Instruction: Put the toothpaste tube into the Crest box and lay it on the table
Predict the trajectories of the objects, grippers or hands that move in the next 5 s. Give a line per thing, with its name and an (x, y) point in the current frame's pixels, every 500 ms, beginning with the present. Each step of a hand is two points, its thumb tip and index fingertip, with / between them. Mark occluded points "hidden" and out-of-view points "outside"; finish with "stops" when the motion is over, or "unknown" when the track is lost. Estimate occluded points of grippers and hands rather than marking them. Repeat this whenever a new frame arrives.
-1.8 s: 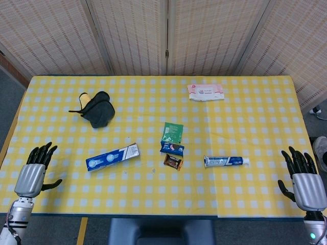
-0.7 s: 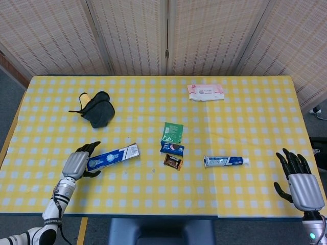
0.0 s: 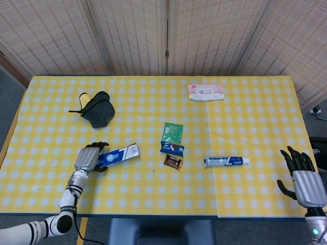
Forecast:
blue Crest toothpaste box: (112, 157) (113, 154) (115, 156) (119, 159) (119, 159) (115, 157) (113, 158) (110, 157) (108, 155) (115, 155) (131, 161)
blue and silver toothpaste tube: (226, 161) (226, 161) (226, 161) (226, 161) (226, 161) (226, 161) (225, 162) (224, 158) (222, 152) (216, 144) (209, 136)
left robot hand: (107, 168)/(108, 144) (108, 165)/(108, 148) (111, 167)/(110, 150) (113, 172)/(112, 154) (113, 172)/(112, 154) (109, 170)/(108, 152) (107, 170)/(106, 152) (105, 170)/(103, 151) (104, 167)/(102, 149) (112, 168)/(108, 150) (128, 174)/(124, 155)
right robot hand: (278, 180)/(281, 150) (277, 180)/(280, 151) (275, 179)/(276, 150) (257, 170)/(249, 145) (234, 168)/(226, 151) (224, 167)/(216, 150) (220, 167)/(213, 152) (217, 162)/(212, 149) (216, 155)/(214, 143) (215, 148)/(218, 134) (212, 140)/(217, 125)

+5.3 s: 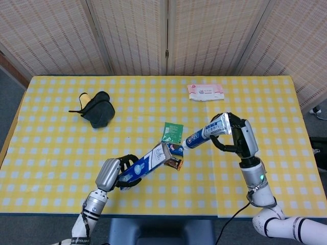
blue Crest toothpaste box: (145, 166) (153, 165) (153, 161) (156, 158) (156, 155) (154, 154) (150, 147) (134, 138) (127, 140) (131, 150) (133, 160)
blue and silver toothpaste tube: (207, 132) (201, 130) (197, 130) (187, 131) (176, 135) (167, 141) (157, 141) (141, 131) (132, 134) (136, 146) (137, 153)
left robot hand: (141, 179)/(138, 160) (149, 178)/(147, 158) (150, 174)/(147, 154) (154, 172)/(150, 151) (154, 170)/(150, 149) (152, 168)/(147, 148) (146, 162)/(139, 142) (131, 152)/(121, 133) (125, 154)/(114, 136) (129, 165)/(120, 146) (130, 174)/(123, 155)
right robot hand: (211, 136)/(212, 121) (205, 133)/(204, 118) (202, 133)/(201, 118) (193, 132)/(195, 117) (183, 136)/(186, 120) (178, 140)/(177, 122) (184, 140)/(175, 116) (193, 144)/(189, 119) (203, 145)/(201, 122) (211, 144)/(209, 121) (214, 143)/(212, 121)

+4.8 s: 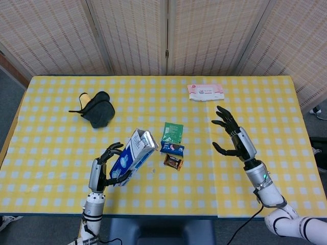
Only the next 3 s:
blue Crest toothpaste box: (133, 157) (132, 165) (128, 178) (132, 185) stops
left robot hand: (130, 171)/(123, 152) (129, 179)/(123, 161) (124, 190)/(122, 173) (126, 195)/(127, 180) (127, 192)/(129, 173) (112, 189)/(112, 156) (69, 181)/(64, 148)
right robot hand: (213, 143)/(212, 121) (215, 143)/(214, 121) (217, 143)/(215, 121) (214, 143)/(213, 122) (215, 142)/(214, 121) (221, 147)/(222, 123) (240, 156)/(243, 126)

